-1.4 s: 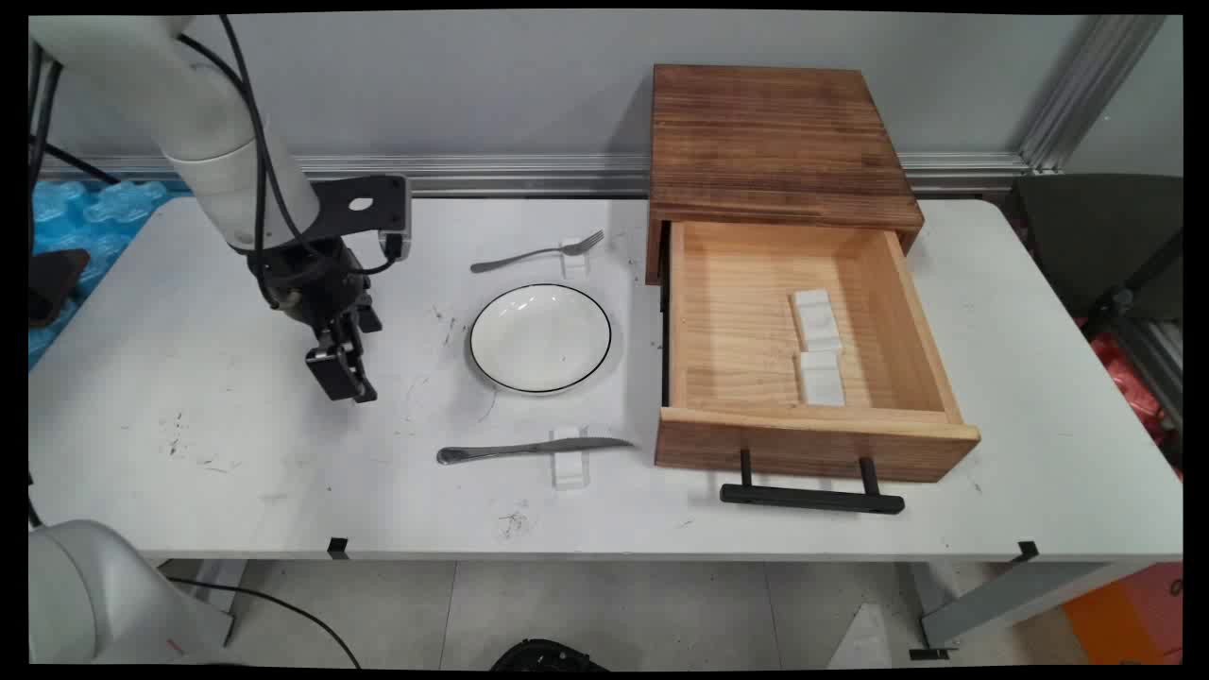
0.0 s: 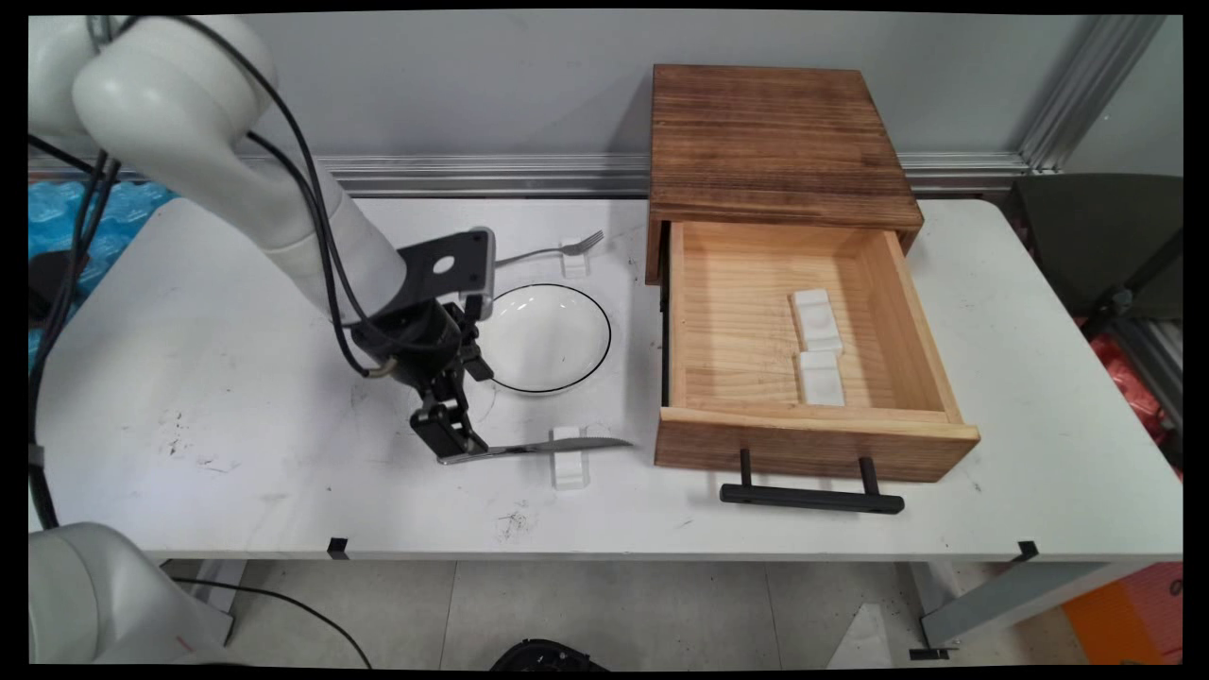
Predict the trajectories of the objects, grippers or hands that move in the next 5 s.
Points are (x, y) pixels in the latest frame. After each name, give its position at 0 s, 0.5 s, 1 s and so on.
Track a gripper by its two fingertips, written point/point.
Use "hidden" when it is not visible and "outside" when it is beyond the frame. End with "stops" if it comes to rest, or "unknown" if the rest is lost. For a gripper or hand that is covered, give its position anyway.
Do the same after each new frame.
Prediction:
silver table knife: (536, 448) (536, 448) (536, 448) (536, 448) (536, 448) (535, 445) (532, 438) (529, 430) (535, 404) (550, 360) (602, 325)
black robot gripper: (474, 450)/(486, 376) (495, 461)/(504, 385) (509, 466)/(518, 392) (517, 470)/(524, 400) (523, 467)/(528, 415) (527, 461)/(530, 425) (525, 451)/(529, 423) (524, 441)/(528, 422) (532, 414)/(536, 398) (549, 371)/(552, 355) (599, 337)/(600, 320)

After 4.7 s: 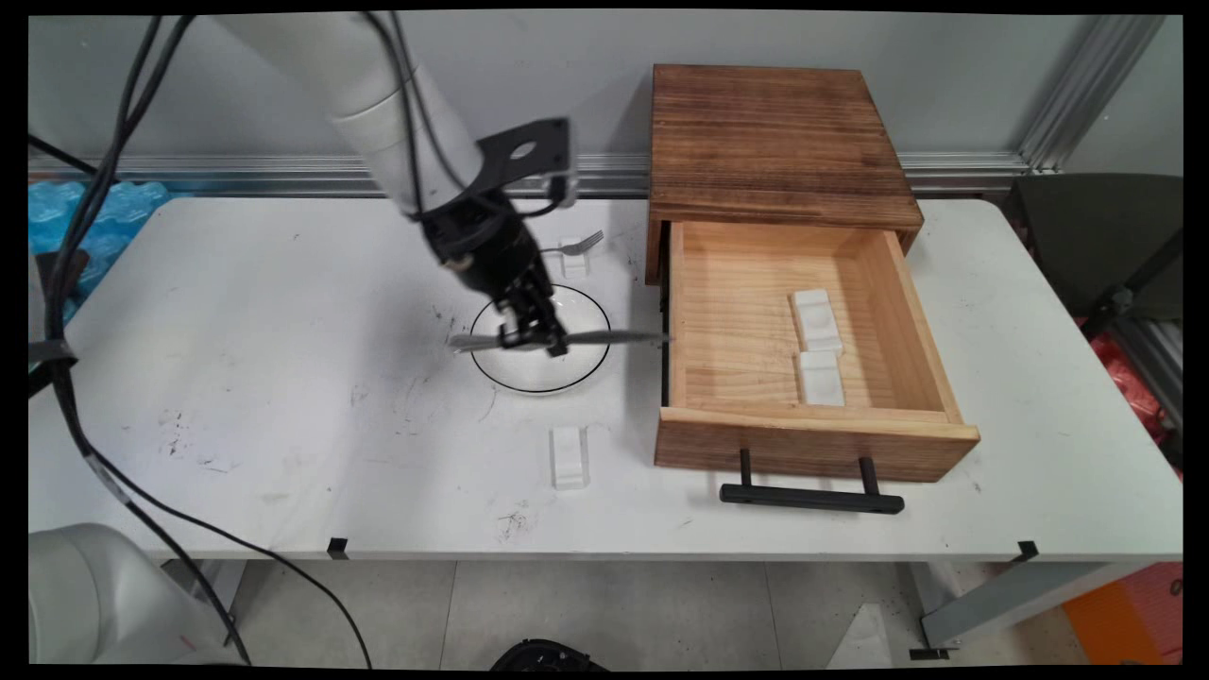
silver table knife: (557, 340) (641, 312) (731, 299) (795, 305) (815, 326) (815, 342) (813, 353) (806, 358) (798, 364) (794, 373) (792, 382)
black robot gripper: (557, 351)/(559, 334) (637, 326)/(637, 309) (723, 314)/(722, 297) (786, 320)/(784, 303) (807, 339)/(805, 322) (807, 355)/(805, 338) (803, 366)/(801, 349) (796, 372)/(794, 355) (788, 378)/(786, 361) (786, 386)/(784, 369) (786, 393)/(784, 376)

